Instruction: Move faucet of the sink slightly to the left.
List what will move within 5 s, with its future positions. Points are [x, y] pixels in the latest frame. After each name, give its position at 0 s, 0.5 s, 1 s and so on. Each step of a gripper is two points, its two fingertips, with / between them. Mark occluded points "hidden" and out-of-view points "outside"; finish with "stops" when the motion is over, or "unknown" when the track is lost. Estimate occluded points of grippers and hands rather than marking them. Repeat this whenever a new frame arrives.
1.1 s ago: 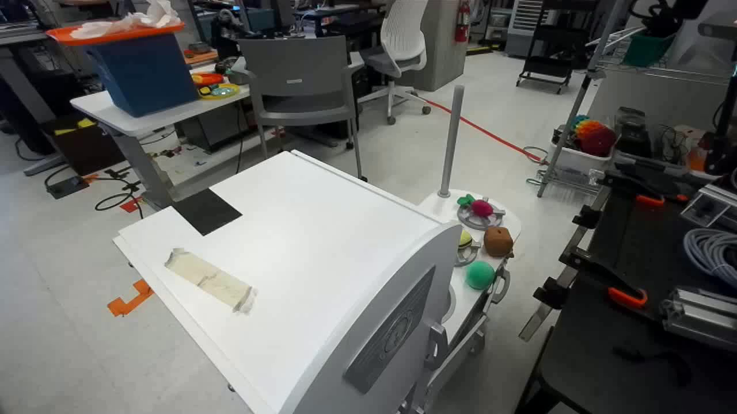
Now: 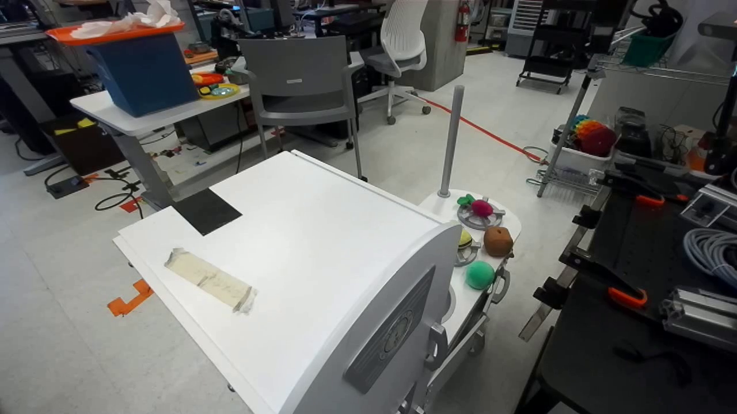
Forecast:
gripper: [617, 12]/[599, 49] [522, 79]/[502, 106] [454, 155]/[434, 172] [414, 186]/[399, 204] [409, 199]/[401, 221] [406, 207]/[405, 232] [398, 212]/[403, 238] [398, 222]/[407, 248] [417, 246]/[430, 272] [435, 287]/[451, 317] [442, 264]/[449, 294]

